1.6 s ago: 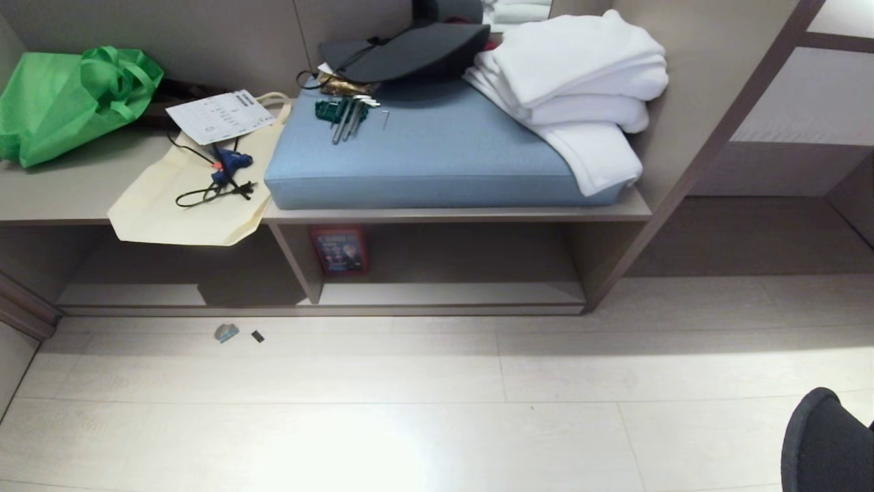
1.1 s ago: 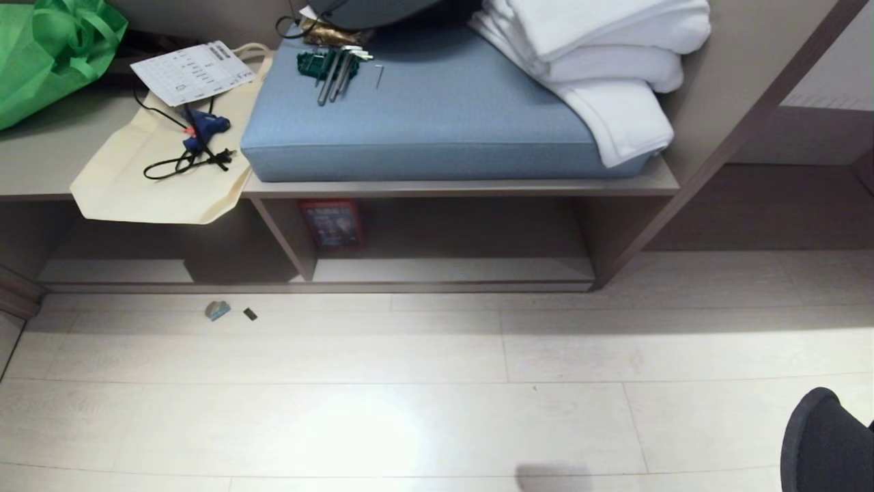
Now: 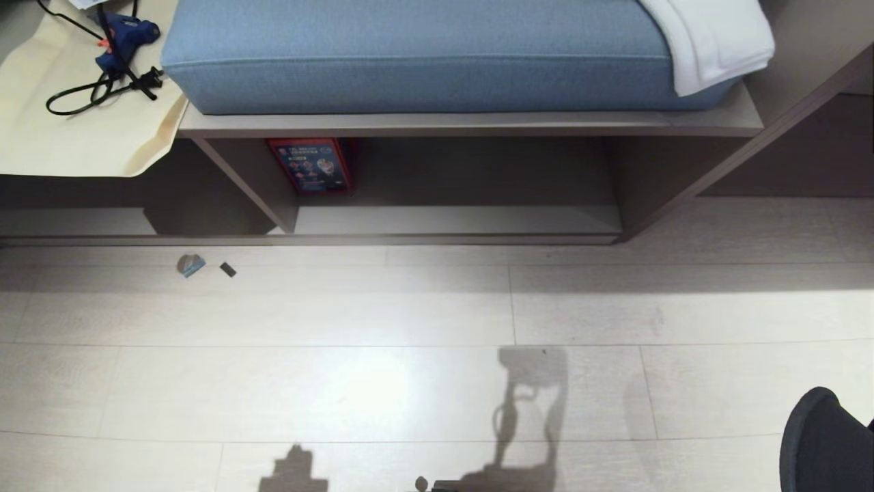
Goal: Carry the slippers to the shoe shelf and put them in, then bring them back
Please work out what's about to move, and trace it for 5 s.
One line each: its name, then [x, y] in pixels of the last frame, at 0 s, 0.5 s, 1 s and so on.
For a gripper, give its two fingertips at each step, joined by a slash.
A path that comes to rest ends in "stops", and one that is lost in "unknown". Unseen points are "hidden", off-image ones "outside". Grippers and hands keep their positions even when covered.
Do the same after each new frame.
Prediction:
dark grey slipper: [837, 465] [837, 465] [836, 465] [836, 465] [835, 465] [834, 465] [833, 465] [816, 348] [797, 214] [772, 87] [751, 46]
dark grey slipper: hidden hidden hidden hidden hidden hidden hidden hidden hidden [842, 103] [815, 56]
robot's right gripper: outside outside outside outside outside outside outside outside [839, 245]/[842, 245] [790, 46]/[793, 46] outside

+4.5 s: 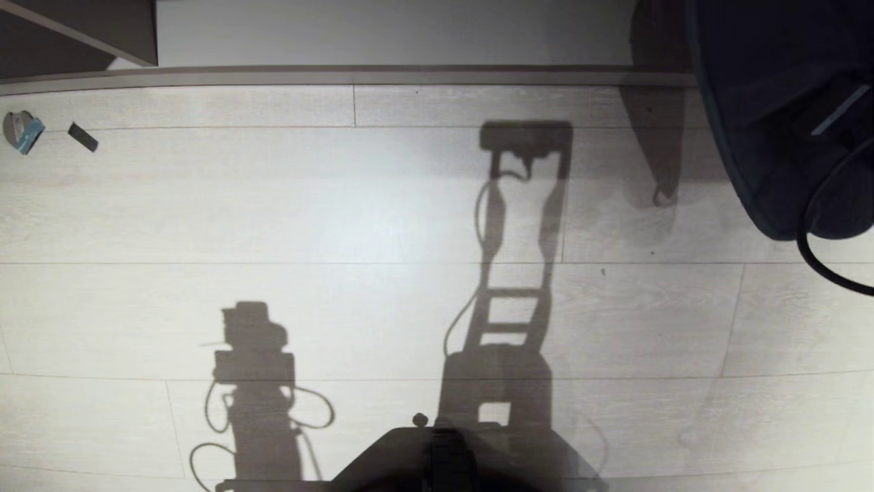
dark grey slipper: [773, 90] [753, 49] [734, 16] [720, 9] [709, 11] [703, 11] [697, 11] [689, 13] stops
dark grey slipper: [844, 107] [817, 59] [791, 21] [773, 13] stops
robot's right gripper: [794, 52]/[797, 52] outside outside outside outside outside outside outside [765, 27]/[852, 27] outside outside

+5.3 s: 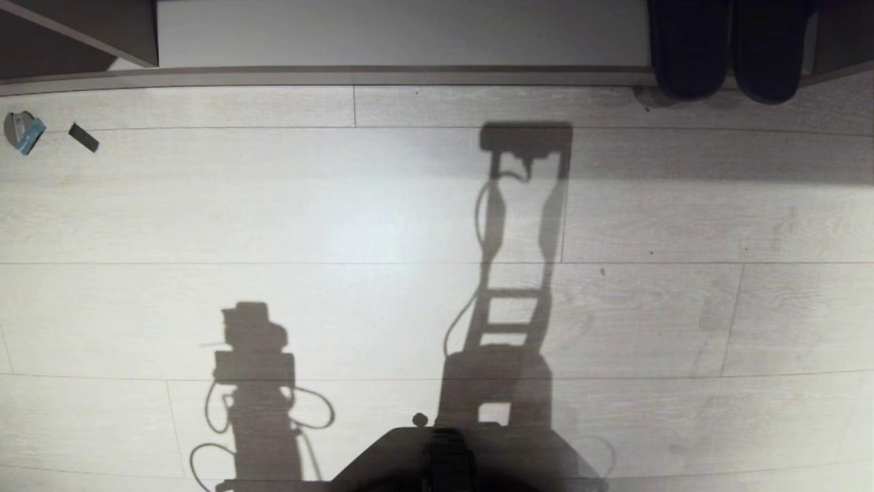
dark grey slipper: [688, 14] [686, 15] [664, 31] [625, 63] [596, 98] [578, 132] [559, 167] [548, 196] [538, 222] [529, 249] [522, 273]
dark grey slipper: [773, 16] [771, 18] [745, 34] [695, 67] [658, 100] [633, 134] [608, 169] [592, 197] [579, 223] [567, 249] [557, 273]

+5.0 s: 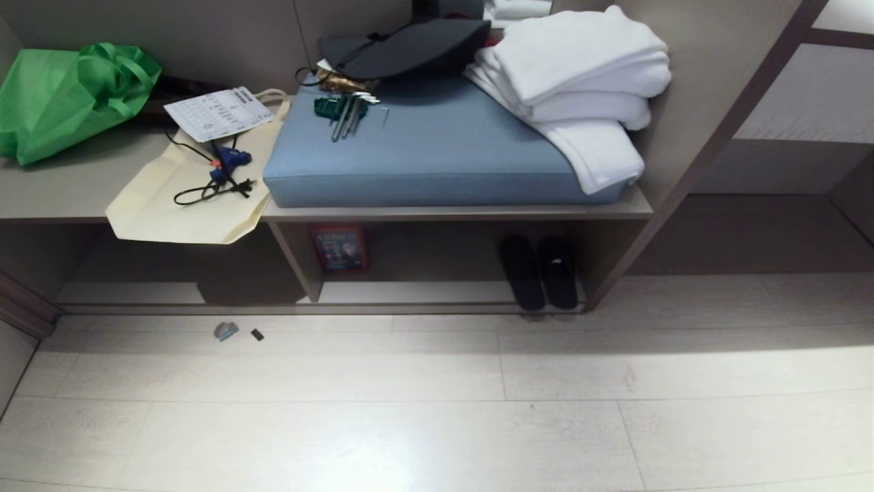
dark grey slipper: [522, 273] [517, 295] [513, 317] [511, 338] [509, 359] [509, 361] [509, 361] [509, 361] [510, 357] [510, 351] [511, 344]
dark grey slipper: [557, 273] [551, 295] [546, 317] [544, 338] [541, 359] [541, 361] [541, 361] [541, 361] [541, 357] [542, 351] [542, 344]

